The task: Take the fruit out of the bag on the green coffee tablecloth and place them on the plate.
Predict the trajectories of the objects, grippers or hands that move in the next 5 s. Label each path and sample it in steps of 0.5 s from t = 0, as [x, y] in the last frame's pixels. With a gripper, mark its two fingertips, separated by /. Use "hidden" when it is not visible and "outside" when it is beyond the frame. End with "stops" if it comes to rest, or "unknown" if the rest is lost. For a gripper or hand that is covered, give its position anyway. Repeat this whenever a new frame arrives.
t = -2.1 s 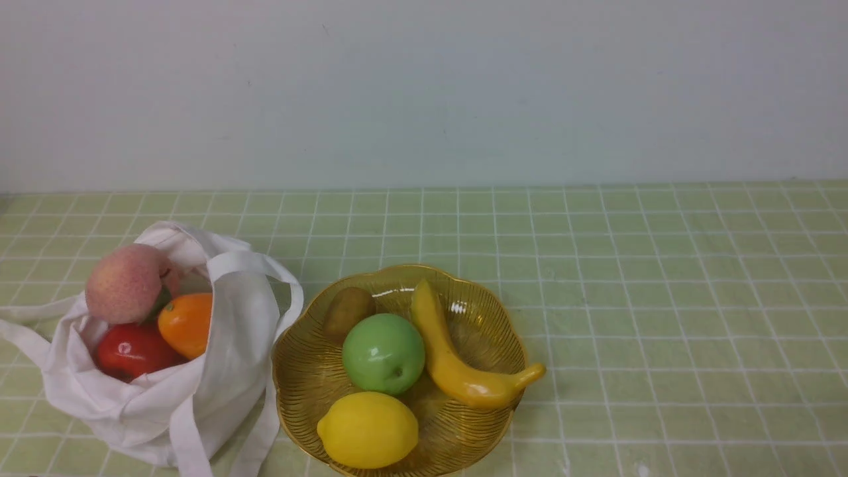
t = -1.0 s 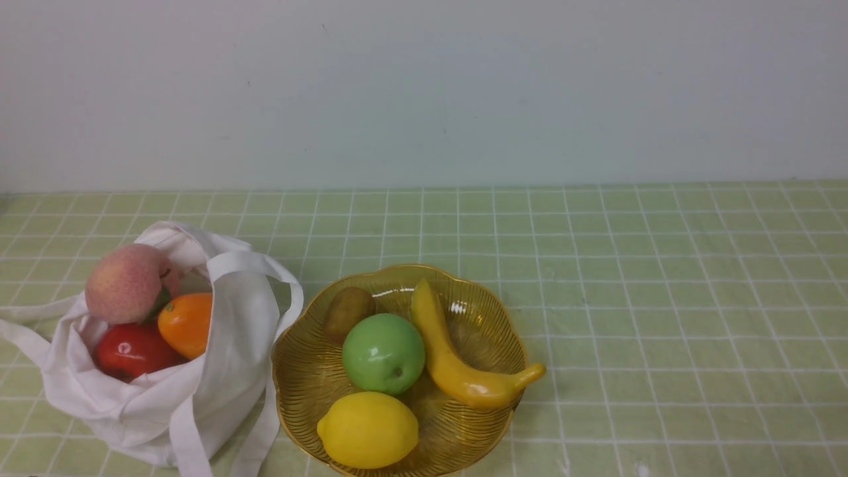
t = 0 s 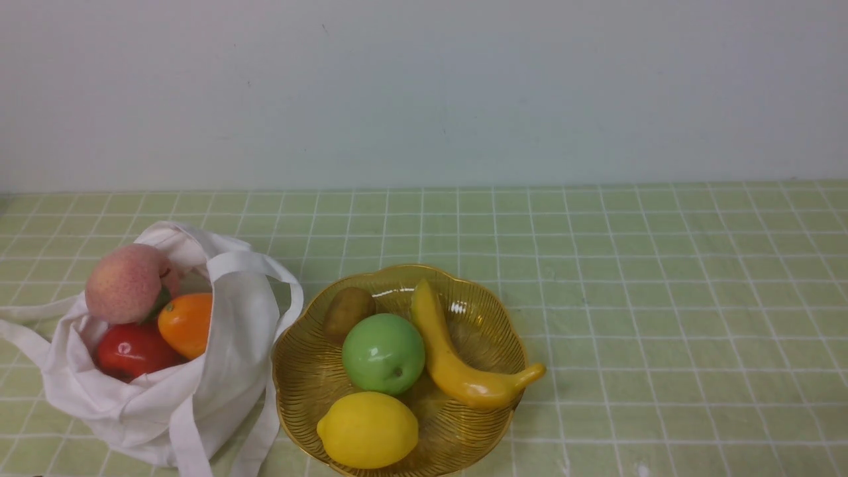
pink peach: [129, 284] [129, 284] [129, 284] [129, 284] [130, 284] [131, 285] [117, 240] [164, 248] [309, 323] [333, 346] [349, 337]
green apple: [383, 354] [383, 354] [383, 354] [383, 354] [383, 354] [383, 354] [383, 354] [383, 354] [390, 353] [407, 353] [422, 357]
robot's left gripper: outside [104, 468]/[104, 468] [113, 396]/[113, 396] [50, 260]/[91, 250] [61, 260]/[144, 260] [96, 279]/[170, 278] [81, 237]/[150, 236] [112, 239]/[184, 228] [276, 321]/[334, 329] [322, 345]/[378, 347] [325, 338]/[387, 347]

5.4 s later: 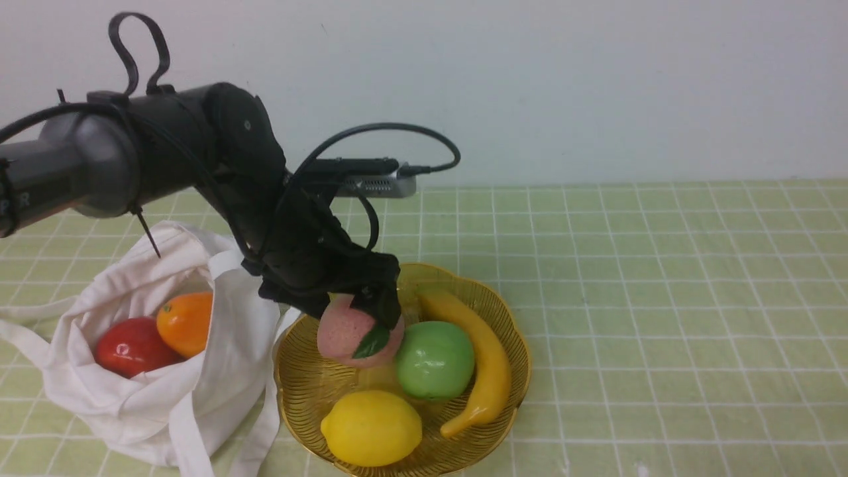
pink peach: [360, 330] [344, 352] [339, 363] stops
robot's left gripper: [330, 311]/[393, 320] [329, 285]/[393, 296] [329, 217]/[337, 219] [236, 301]/[236, 301] [110, 340]/[110, 340] [95, 371]/[95, 371] [88, 447]/[88, 447] outside outside stops

